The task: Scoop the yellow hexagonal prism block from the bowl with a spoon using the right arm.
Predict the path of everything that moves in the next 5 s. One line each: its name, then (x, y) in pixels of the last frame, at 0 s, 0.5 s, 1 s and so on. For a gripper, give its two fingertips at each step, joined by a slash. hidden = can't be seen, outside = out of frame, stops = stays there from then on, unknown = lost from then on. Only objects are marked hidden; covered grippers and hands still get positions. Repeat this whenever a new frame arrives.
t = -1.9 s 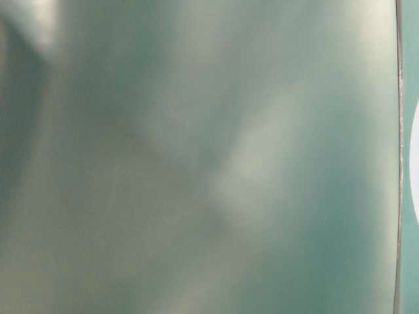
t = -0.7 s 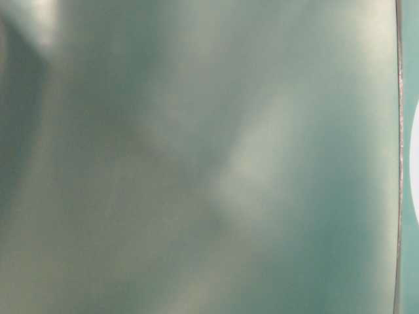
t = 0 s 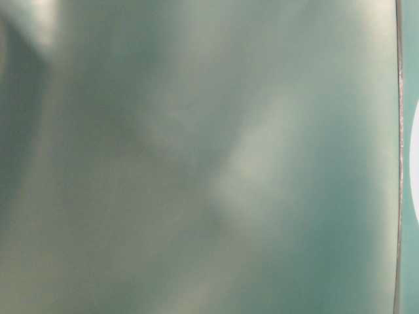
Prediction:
red plastic spoon: hidden hidden hidden hidden hidden hidden hidden (414, 73) hidden hidden (412, 164)
robot's right gripper: outside outside outside outside outside outside (381, 47)/(379, 55) (411, 71)/(404, 76) outside (415, 148)/(405, 144) (381, 157)/(374, 153)

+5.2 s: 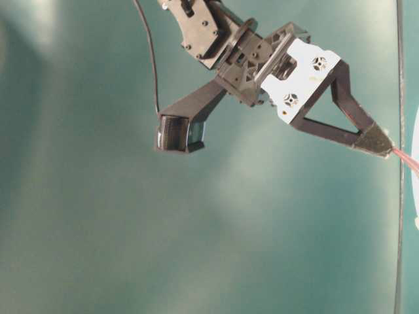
red plastic spoon: (412, 164) (411, 165) (404, 167) (379, 164) (366, 114) (405, 92) hidden hidden hidden (298, 173) (257, 141)
yellow hexagonal prism block: (418, 223) (416, 220) (416, 220) hidden hidden hidden hidden hidden hidden (297, 217) (253, 173)
robot's right gripper: (376, 156)/(370, 151) (375, 153)/(368, 148) (366, 153)/(360, 148) (329, 147)/(328, 145) (318, 80)/(323, 84) (364, 78)/(364, 78) outside/(411, 91) (417, 142)/(409, 134) (393, 162)/(387, 153) (290, 151)/(292, 147) (209, 92)/(219, 95)

